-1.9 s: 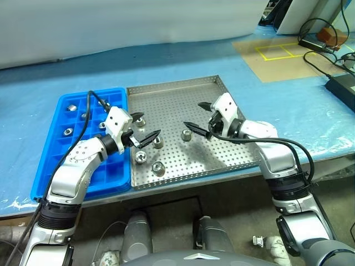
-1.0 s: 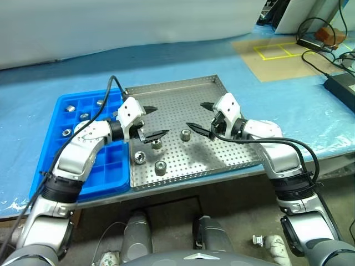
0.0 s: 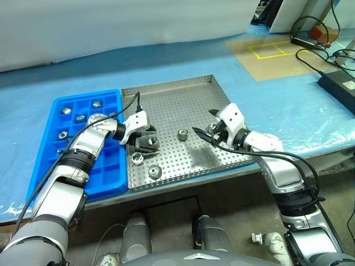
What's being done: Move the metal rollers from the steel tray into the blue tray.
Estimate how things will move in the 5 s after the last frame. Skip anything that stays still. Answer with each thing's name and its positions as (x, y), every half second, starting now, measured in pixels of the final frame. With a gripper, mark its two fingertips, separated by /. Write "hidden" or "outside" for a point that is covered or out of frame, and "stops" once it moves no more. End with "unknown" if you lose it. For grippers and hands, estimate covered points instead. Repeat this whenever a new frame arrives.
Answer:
metal roller: (153, 142) (154, 141) (156, 142) (126, 125) (79, 146) (72, 152) (75, 150) hidden hidden hidden hidden
metal roller: hidden hidden hidden (136, 122) (147, 120) (151, 119) (150, 118) (144, 120) (139, 121) stops
metal roller: hidden hidden hidden hidden (113, 120) (115, 120) (113, 120) (106, 123) (100, 125) (100, 124) hidden
metal roller: (183, 135) (184, 135) (183, 135) (183, 135) (193, 136) (197, 137) (196, 136) (190, 135) (186, 135) stops
left gripper: (156, 130)/(159, 151) (157, 134)/(157, 148) (160, 135)/(159, 147) (127, 118)/(132, 129) (76, 141)/(89, 146) (65, 147)/(84, 151) (69, 137)/(97, 143) (103, 112)/(123, 122) (131, 101)/(141, 115) (135, 112)/(140, 128) (137, 117)/(139, 129)
right gripper: (208, 110)/(192, 127) (209, 110)/(192, 127) (200, 114)/(187, 134) (171, 108)/(164, 132) (137, 108)/(136, 135) (132, 111)/(133, 139) (139, 109)/(138, 136) (157, 106)/(150, 130) (172, 104)/(161, 125) (178, 108)/(165, 127) (180, 110)/(167, 130)

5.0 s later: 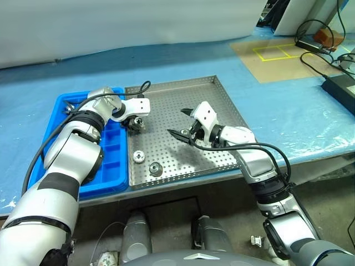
metal roller: (139, 122) (141, 116) (138, 108) (119, 118) (100, 128) (97, 124) (103, 121) hidden (95, 125) stops
metal roller: hidden hidden (97, 127) (109, 122) (122, 117) (118, 117) (112, 119) hidden (102, 123) stops
metal roller: (185, 135) (184, 135) (183, 135) (193, 137) (202, 138) (200, 137) (195, 136) (195, 136) (189, 135) stops
left gripper: (137, 117)/(139, 129) (139, 110)/(141, 122) (138, 103)/(140, 114) (117, 114)/(123, 122) (96, 126)/(106, 130) (92, 122)/(104, 126) (88, 120)/(110, 128) (124, 116)/(141, 133) (112, 91)/(129, 113) (96, 90)/(109, 115) (93, 104)/(100, 128)
right gripper: (180, 110)/(167, 130) (176, 109)/(164, 130) (171, 106)/(159, 128) (153, 108)/(146, 132) (134, 109)/(133, 136) (137, 107)/(136, 135) (142, 106)/(139, 132) (145, 104)/(141, 130) (156, 104)/(149, 129) (161, 104)/(153, 127) (163, 104)/(154, 127)

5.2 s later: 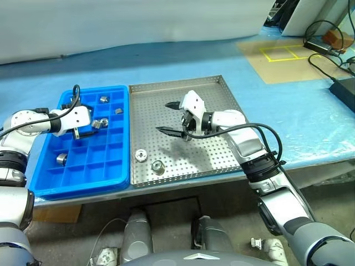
metal roller: (97, 124) (97, 124) (96, 124) (97, 124) (97, 124) (98, 123) (98, 122) (98, 122) (98, 120) (99, 106) (122, 101)
metal roller: (104, 122) (104, 122) (103, 122) (104, 122) (104, 122) (105, 122) (105, 121) (105, 121) (104, 121) (107, 110) (130, 104)
left gripper: (93, 108)/(98, 132) (92, 108)/(98, 131) (91, 109)/(97, 131) (90, 107)/(98, 129) (90, 108)/(98, 128) (92, 110)/(99, 127) (93, 113)/(100, 127) (95, 115)/(102, 127) (95, 115)/(103, 125) (95, 101)/(103, 109) (116, 96)/(126, 102)
right gripper: (164, 105)/(155, 127) (165, 105)/(156, 127) (165, 105)/(156, 127) (166, 105)/(156, 127) (166, 105)/(157, 128) (166, 106)/(157, 128) (166, 106)/(157, 128) (166, 105)/(156, 128) (165, 105)/(156, 127) (163, 99)/(154, 122) (155, 92)/(146, 116)

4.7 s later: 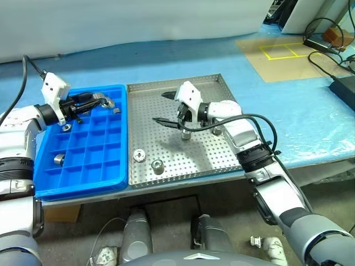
metal roller: (59, 160) hidden hidden hidden hidden (59, 159) (66, 154) (78, 146) (105, 132) (118, 127) (111, 130)
metal roller: (99, 98) (137, 103) (141, 102) (146, 101) (129, 96) (93, 96) (62, 107) (61, 118) (49, 135) (59, 129) (81, 121)
metal roller: (108, 103) (145, 105) (150, 106) (155, 106) (156, 104) (138, 104) (130, 101) (131, 101) (133, 101) (143, 107) hidden
metal roller: (186, 134) (186, 134) (185, 134) (184, 134) (183, 134) (184, 134) hidden hidden (226, 141) (238, 145) hidden
left gripper: (95, 94)/(104, 101) (131, 97)/(141, 102) (136, 97)/(146, 103) (141, 98)/(150, 104) (123, 93)/(133, 98) (87, 95)/(98, 98) (55, 108)/(68, 107) (54, 120)/(68, 118) (43, 136)/(57, 132) (52, 130)/(66, 127) (74, 122)/(87, 120)
right gripper: (161, 95)/(152, 119) (151, 90)/(142, 115) (153, 95)/(145, 114) (154, 100)/(148, 112) (156, 98)/(149, 110) (139, 98)/(132, 109) (131, 96)/(124, 106) (132, 96)/(125, 105) (134, 96)/(128, 106) (139, 97)/(134, 106) (139, 94)/(135, 103)

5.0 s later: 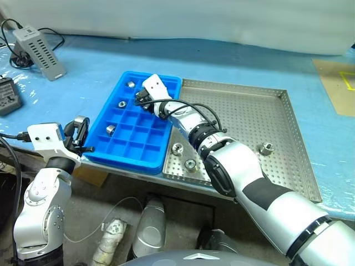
metal roller: (111, 130) (110, 130) hidden hidden hidden hidden hidden (62, 157) (60, 159) (58, 162) (55, 165)
metal roller: (81, 121) (87, 117) (109, 108) (98, 116) (86, 122) (89, 130) hidden (83, 141) (82, 142) (79, 144) (76, 146)
metal roller: hidden hidden (129, 112) (113, 116) (110, 116) (111, 116) hidden (101, 121) (100, 122) (97, 124) (94, 126)
metal roller: hidden hidden (210, 137) (198, 134) (195, 133) (195, 133) (196, 133) (190, 133) (186, 133) (183, 133) (181, 133)
left gripper: (74, 122)/(87, 120) (80, 117)/(93, 116) (102, 108)/(114, 108) (92, 117)/(103, 115) (80, 122)/(91, 120) (82, 127)/(97, 125) (119, 111)/(134, 116) (151, 112)/(163, 121) (167, 116)/(177, 128) (173, 120)/(184, 132) (180, 124)/(192, 137)
right gripper: (139, 94)/(135, 103) (138, 92)/(135, 103) (154, 72)/(141, 82) (159, 75)/(145, 86) (155, 80)/(141, 92) (155, 80)/(141, 93) (177, 88)/(166, 103) (192, 100)/(181, 114) (203, 106)/(191, 118) (214, 106)/(200, 118) (224, 107)/(210, 118)

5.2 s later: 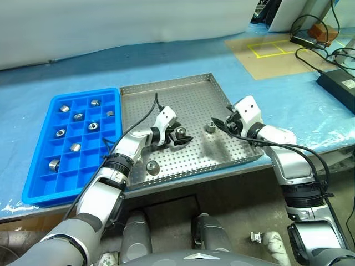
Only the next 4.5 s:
metal roller: (54, 165) (55, 167) (52, 169) (55, 165) hidden (87, 143) (89, 142) (84, 145) (74, 151) (63, 157)
metal roller: (75, 147) (76, 149) (73, 150) hidden (103, 133) (107, 131) (110, 130) (105, 132) (95, 137) (84, 141)
metal roller: (93, 126) (94, 127) (91, 129) (95, 126) (113, 118) (126, 114) (128, 114) (123, 115) (113, 118) (103, 122)
metal roller: (181, 133) (182, 134) (176, 123) (140, 125) (97, 143) (80, 161) (84, 159) hidden hidden hidden
left gripper: (182, 125)/(194, 137) (184, 126)/(192, 136) (180, 117)/(188, 126) (144, 119)/(153, 126) (97, 136)/(111, 140) (75, 156)/(95, 155) (83, 148)/(102, 150) (98, 137)/(115, 143) (113, 136)/(128, 143) (128, 134)/(142, 144)
right gripper: (226, 107)/(211, 118) (228, 106)/(212, 117) (219, 104)/(204, 116) (170, 100)/(163, 119) (143, 109)/(141, 129) (131, 113)/(131, 134) (136, 111)/(135, 132) (144, 115)/(142, 135) (155, 131)/(153, 149) (165, 147)/(164, 163)

